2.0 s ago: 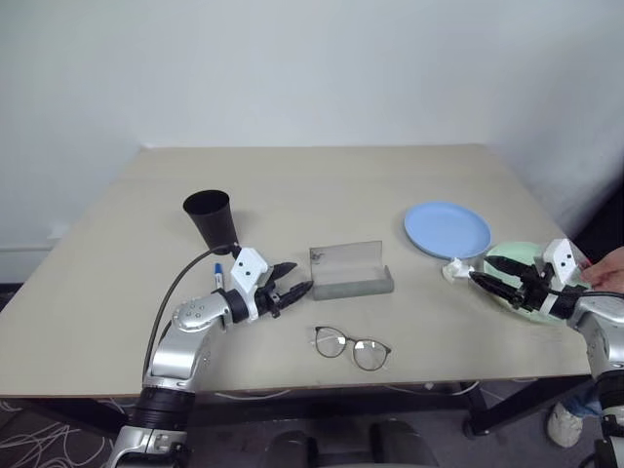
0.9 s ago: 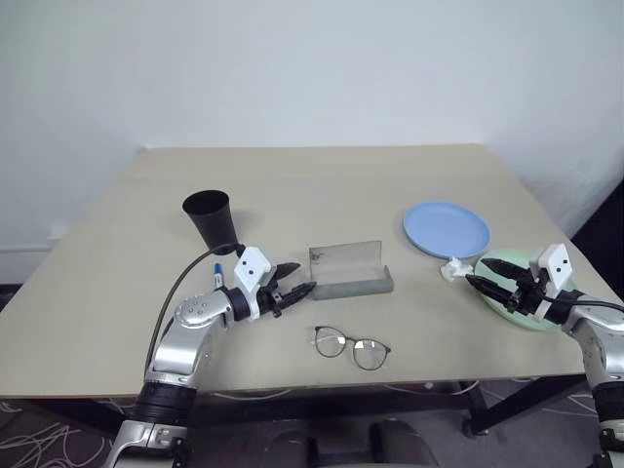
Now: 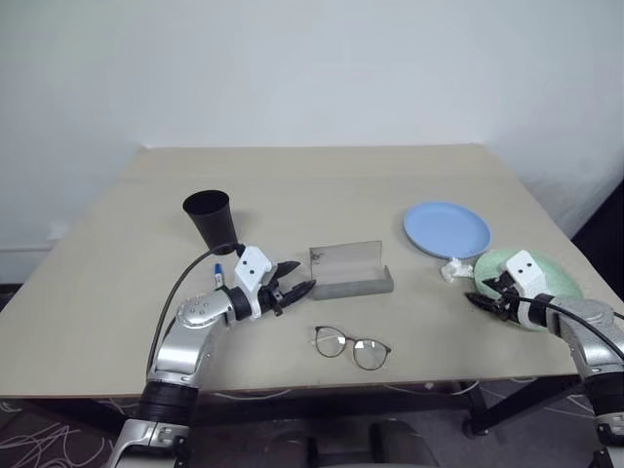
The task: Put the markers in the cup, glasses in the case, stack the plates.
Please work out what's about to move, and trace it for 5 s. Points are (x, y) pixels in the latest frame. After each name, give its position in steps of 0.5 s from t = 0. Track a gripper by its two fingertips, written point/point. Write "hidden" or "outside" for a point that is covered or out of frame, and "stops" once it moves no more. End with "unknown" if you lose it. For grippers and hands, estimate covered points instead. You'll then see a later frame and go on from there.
green plate: (527, 290) (539, 281) (550, 272) (552, 242) (477, 203) (457, 223) (451, 227) stops
left gripper: (300, 263)/(317, 281) (312, 269)/(327, 289) (324, 275)/(338, 297) (334, 276)/(347, 299) (339, 271)/(351, 293) (334, 259)/(348, 280) (335, 257)/(349, 278) stops
right gripper: (482, 282)/(465, 294) (491, 270)/(479, 281) (500, 259)/(493, 267) (500, 233)/(496, 240) (446, 214)/(441, 220) (431, 228)/(425, 237) (433, 220)/(420, 242) (437, 225)/(429, 241) (445, 260)/(439, 277) (449, 260)/(441, 275) (447, 266)/(443, 271)

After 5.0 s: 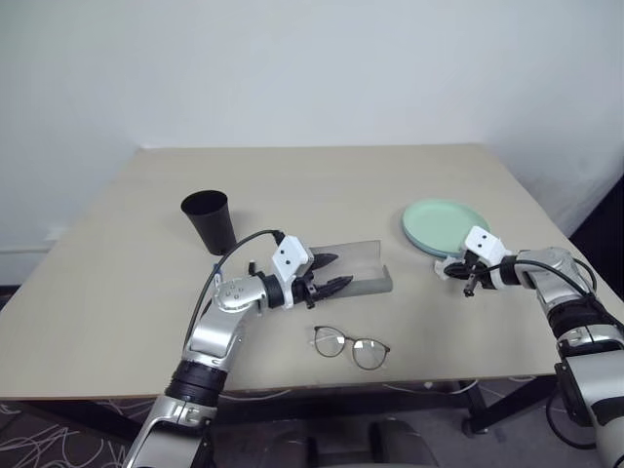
crumpled white tissue: (451, 267) (454, 270) (454, 270) (451, 267) (453, 247) (456, 224) (449, 242) stops
left gripper: (338, 255)/(353, 277) (339, 256)/(354, 278) (339, 256)/(354, 278) (339, 256)/(354, 278) (339, 256)/(354, 278) (340, 256)/(354, 278) (340, 256)/(355, 278) (338, 259)/(352, 282) (343, 270)/(351, 294) (351, 282)/(354, 308) (355, 296)/(352, 322)
right gripper: (447, 266)/(443, 271) (445, 248)/(439, 259) (441, 256)/(436, 270) (439, 262)/(435, 271) (442, 242)/(439, 247) (449, 216)/(442, 224) (455, 223)/(437, 241) (440, 203)/(422, 227) (426, 231)/(415, 256) (416, 260)/(411, 287) (415, 261)/(408, 287)

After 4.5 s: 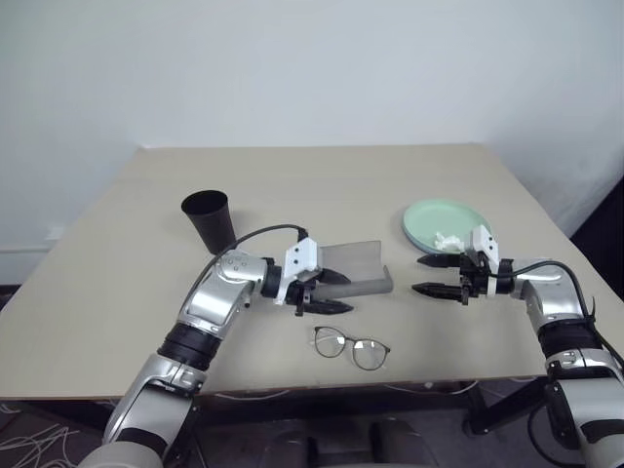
dark-framed glasses: (351, 348) (351, 348) (351, 348) (351, 348) (353, 346) (354, 345) (358, 323) (360, 258) (351, 262) (357, 270) (355, 280)
left gripper: (351, 282)/(354, 308) (355, 296)/(352, 322) (359, 311)/(349, 337) (362, 324)/(348, 349) (360, 339)/(355, 349) (360, 338)/(357, 343) (361, 314)/(359, 318) (363, 251)/(360, 254) (353, 254)/(351, 258) (359, 262)/(357, 267) (356, 271)/(355, 279)

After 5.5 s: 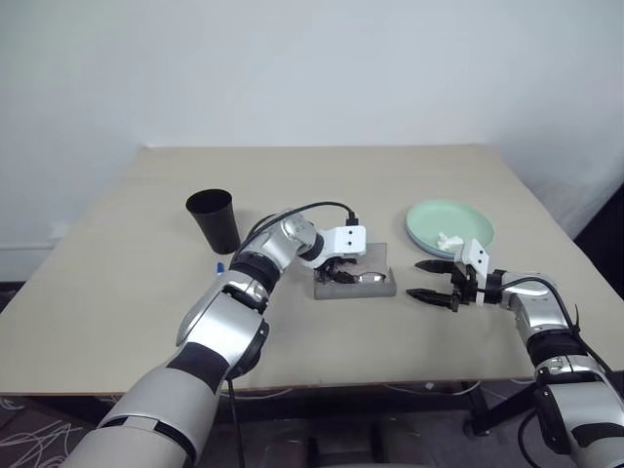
gray glasses case: (352, 272) (352, 272) (352, 272) (352, 278) (353, 285) stops
black-capped marker: hidden hidden hidden hidden hidden hidden hidden hidden (252, 284) (252, 284) (243, 259)
left gripper: (358, 261)/(356, 282) (376, 228)/(380, 244) (350, 234)/(351, 239) (346, 248)/(347, 253) (348, 261)/(349, 266) (338, 226)/(339, 230) (288, 230)/(299, 232) (254, 244)/(277, 246) (237, 258)/(265, 258) (242, 273)/(263, 273) (240, 253)/(248, 253)

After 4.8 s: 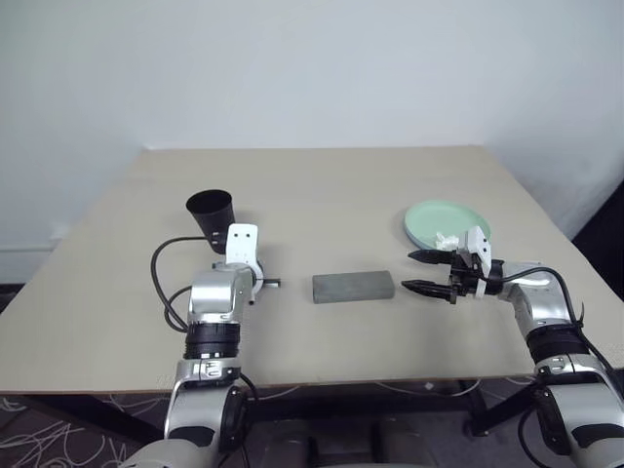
black-capped marker: (252, 284) (230, 221) (209, 159) hidden hidden hidden hidden (221, 224) stops
left gripper: (249, 275)/(256, 275) (227, 220)/(235, 220) (205, 165)/(214, 165) (188, 153)/(205, 153) (189, 161)/(221, 160) (190, 150)/(232, 148) (181, 162)/(225, 160) (175, 202)/(220, 200) (184, 243)/(226, 241) (196, 272)/(232, 271) (212, 271)/(235, 271)

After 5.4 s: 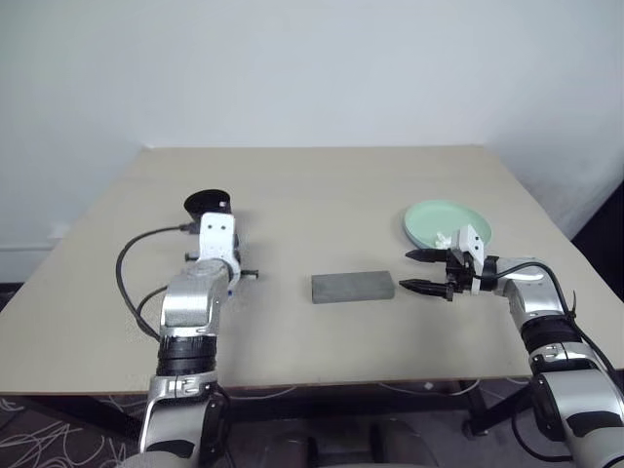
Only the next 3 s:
blue-capped marker: (233, 266) (230, 208) (210, 157) (208, 187) (207, 214) (214, 217) (215, 217)
left gripper: (229, 259)/(237, 260) (226, 206)/(235, 208) (206, 163)/(215, 164) (206, 164)/(227, 166) (209, 157)/(245, 161) (284, 211)/(304, 227) (293, 251)/(308, 269)
right gripper: (405, 254)/(398, 283) (404, 254)/(397, 282) (403, 254)/(396, 281) (403, 252)/(396, 280) (403, 252)/(396, 280) (407, 254)/(399, 282) (429, 260)/(420, 285)

